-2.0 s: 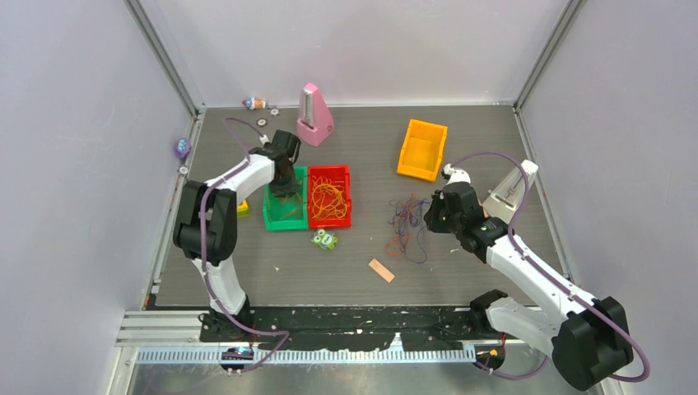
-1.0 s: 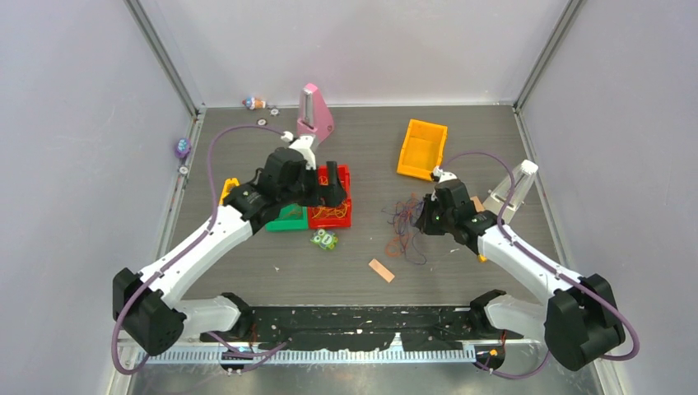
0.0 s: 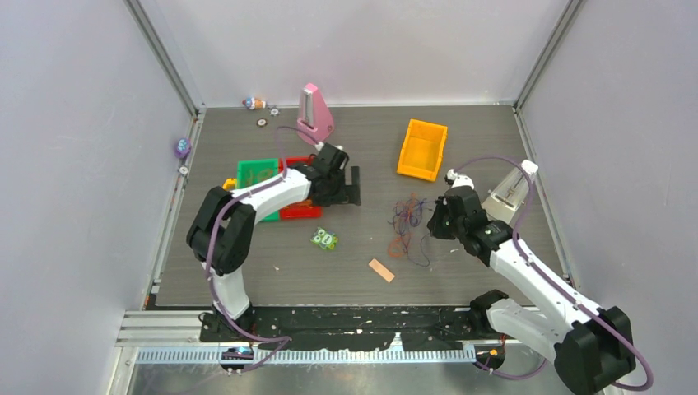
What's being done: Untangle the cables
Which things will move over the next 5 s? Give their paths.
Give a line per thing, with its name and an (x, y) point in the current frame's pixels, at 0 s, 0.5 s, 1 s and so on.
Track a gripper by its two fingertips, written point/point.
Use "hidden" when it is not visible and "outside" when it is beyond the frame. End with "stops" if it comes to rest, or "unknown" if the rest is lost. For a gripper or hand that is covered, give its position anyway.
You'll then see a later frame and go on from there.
green bin: (257, 190) (249, 188) (240, 186) stops
red bin: (300, 188) (291, 187) (283, 186) stops
yellow triangular frame: (227, 197) (217, 199) (206, 200) stops
black cable: (408, 224) (407, 211) (406, 198) (403, 204) (390, 212) (377, 209) (372, 198) (350, 179) (313, 161) (311, 160) (317, 177)
purple cable: (411, 228) (420, 224) (428, 220) (425, 219) (402, 226) (374, 233) (363, 232) (357, 218) (343, 199) (356, 193) (341, 212)
orange cable: (402, 227) (403, 227) (404, 226) (403, 228) (393, 234) (374, 241) (362, 241) (364, 221) (359, 193) (388, 187) (377, 204)
robot's left gripper: (330, 204)/(359, 201) (341, 204)/(365, 212) (376, 215)/(395, 234) (395, 203)/(395, 203) (372, 206)/(372, 206) (372, 178)/(372, 178) (377, 171)/(378, 171) (339, 111)/(339, 111) (265, 105)/(266, 105) (244, 117)/(245, 117) (272, 124)/(273, 124)
robot's right gripper: (429, 225)/(430, 225) (409, 199)/(410, 199) (400, 170)/(401, 170) (396, 168)/(412, 167) (409, 220)/(436, 216) (396, 229)/(419, 222) (363, 230)/(382, 211) (361, 237)/(370, 231) (396, 217)/(397, 217) (460, 221)/(461, 221) (457, 215)/(461, 217)

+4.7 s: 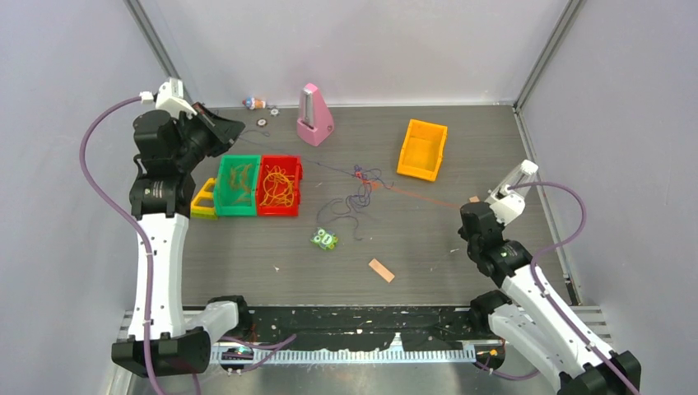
black cable: (314, 168) (319, 185) (312, 185) (309, 184) (307, 184) (308, 177) (342, 178) (381, 200) (374, 211) (369, 216) (364, 222)
purple cable: (352, 201) (330, 222) (326, 219) (323, 222) (320, 225) (335, 210) (395, 202) (403, 198) (380, 211) (374, 215) (370, 218)
orange cable: (397, 189) (358, 218) (347, 214) (329, 220) (319, 226) (340, 209) (397, 201) (408, 204) (388, 219) (381, 221) (376, 223)
robot's left gripper: (241, 123)/(241, 122) (294, 129)/(295, 129) (290, 129)/(291, 129) (292, 133)/(292, 133) (288, 131)/(289, 131) (251, 127)/(251, 127) (254, 149)/(255, 148) (308, 167)/(333, 169) (358, 177)/(370, 185) (378, 194)/(385, 198) (380, 198)/(380, 198)
robot's right gripper: (472, 222)/(474, 223) (421, 212)/(444, 212) (375, 207)/(397, 195) (329, 220)/(342, 200) (310, 228)/(314, 217) (356, 207)/(357, 207) (423, 193)/(424, 193) (421, 187)/(422, 187) (396, 204)/(397, 203) (391, 206)/(392, 205) (388, 214)/(407, 198)

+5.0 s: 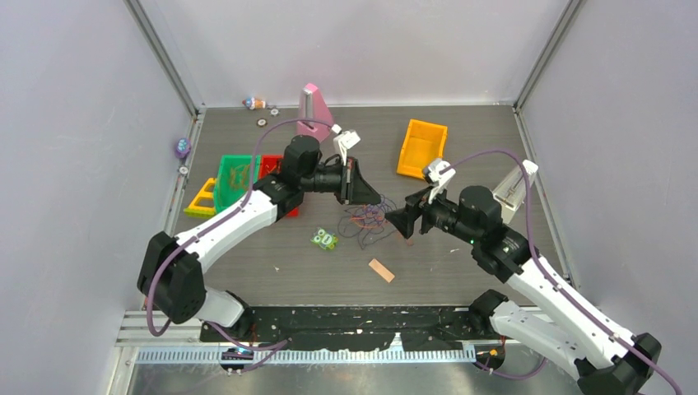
black cable: (364, 222) (363, 222) (363, 219) (367, 206) (380, 211) (377, 219) (354, 221) (358, 196) (367, 190) (353, 194) (322, 181)
purple cable: (370, 218) (368, 217) (368, 216) (368, 212) (393, 220) (396, 227) (369, 230) (374, 220) (386, 220) (375, 222) (356, 228)
orange cable: (376, 223) (372, 223) (368, 224) (372, 218) (399, 218) (404, 222) (378, 227) (384, 203) (412, 207) (396, 211) (371, 215)
robot's left gripper: (380, 199)/(381, 199) (374, 192)/(374, 192) (378, 187)/(378, 188) (368, 168)/(368, 169) (295, 149)/(296, 148) (327, 162)/(348, 170) (350, 174)/(363, 188) (318, 166)/(319, 166) (275, 176)/(276, 176) (264, 161)/(265, 161) (276, 133)/(277, 133)
robot's right gripper: (387, 214)/(405, 198) (403, 198)/(422, 191) (362, 226)/(371, 205) (374, 200)/(374, 199) (430, 206)/(431, 206) (398, 210)/(399, 209) (378, 220)/(378, 219) (406, 198)/(407, 197) (445, 196)/(446, 196) (420, 201)/(447, 201) (348, 210)/(369, 195)

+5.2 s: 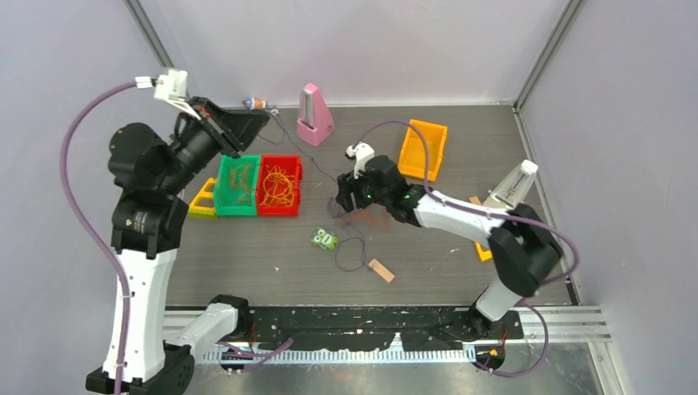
black cable: (309, 167) (309, 164) (321, 183) (316, 180) (303, 167) (348, 144) (369, 152) (401, 127) (426, 122) (423, 139) (417, 147)
purple cable: (350, 230) (383, 222) (385, 220) (381, 226) (381, 226) (369, 212) stops
orange cable: (368, 217) (409, 213) (405, 211) (404, 216) (398, 218) (377, 207) (372, 204) stops
robot's left gripper: (266, 112)/(266, 112) (178, 98)/(179, 97) (234, 101)/(235, 101) (235, 100)/(236, 100) (220, 100)/(221, 100) (308, 159)/(308, 159) (345, 138)/(345, 138) (399, 116)/(400, 116) (412, 135)/(420, 131) (393, 131)/(411, 125) (363, 133)/(383, 129)
robot's right gripper: (338, 199)/(355, 189) (415, 208)/(420, 209) (411, 202)/(434, 204) (351, 206)/(369, 188) (343, 199)/(344, 199) (386, 56)/(387, 55) (394, 112)/(395, 112) (409, 113)/(410, 113) (435, 99)/(436, 99) (438, 114)/(439, 114) (409, 125)/(410, 125)

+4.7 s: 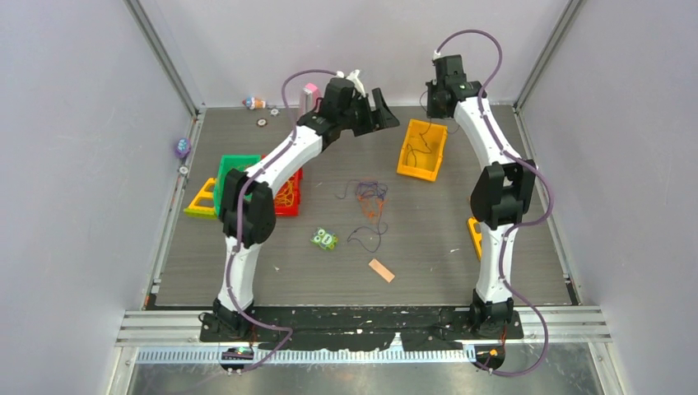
black cable: (421, 142) (414, 151) (411, 156) (411, 157) (411, 158) (411, 158) (411, 158) (411, 159) (411, 159) (415, 157) (422, 154)
robot's left gripper: (380, 127)/(399, 122) (352, 133)/(374, 131) (334, 148)/(356, 147) (285, 172)/(310, 170) (251, 187)/(282, 185) stops
robot's right gripper: (431, 115)/(432, 115) (403, 130)/(409, 130) (415, 131)/(429, 131) (379, 139)/(398, 126) (387, 156)/(402, 139) (398, 147)/(399, 145) (391, 148)/(399, 139) (385, 152)/(394, 141) (395, 159)/(398, 155) (396, 155)/(396, 154) (422, 132)/(422, 132)

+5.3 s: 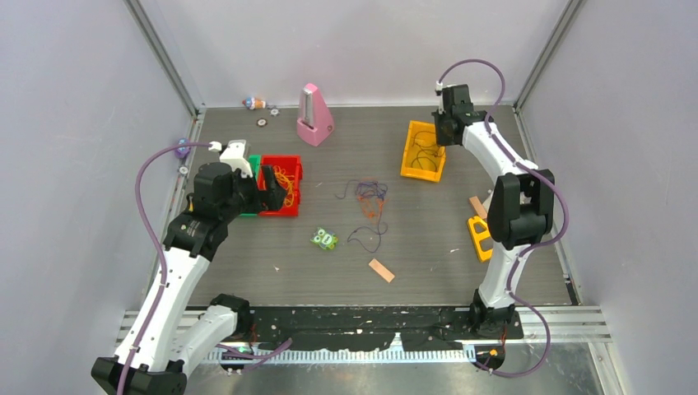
purple cable: (368, 212) (368, 212) (368, 212) (368, 212) (368, 212) (368, 212) (367, 213) (366, 221) (368, 235) (371, 236) (384, 250)
orange cable: (372, 204) (372, 204) (372, 204) (372, 204) (372, 204) (372, 204) (370, 205) (368, 214) (367, 224) (375, 228) (387, 222)
robot's left gripper: (255, 191)/(285, 190) (256, 191)/(286, 191) (262, 197)/(290, 198) (269, 207)/(296, 209) (299, 233)/(322, 236) (308, 234)/(330, 237) (306, 231)/(328, 234) (307, 232)/(330, 234) (323, 221)/(343, 226) (331, 218)/(352, 224) (347, 204)/(364, 216)
robot's right gripper: (442, 142)/(443, 142) (430, 140)/(431, 140) (424, 148)/(429, 148) (413, 136)/(441, 132) (384, 195)/(410, 187) (377, 221)/(400, 213) (376, 205)/(394, 202) (369, 221)/(370, 221) (380, 221)/(381, 220) (389, 224)/(390, 224) (394, 207)/(395, 207)

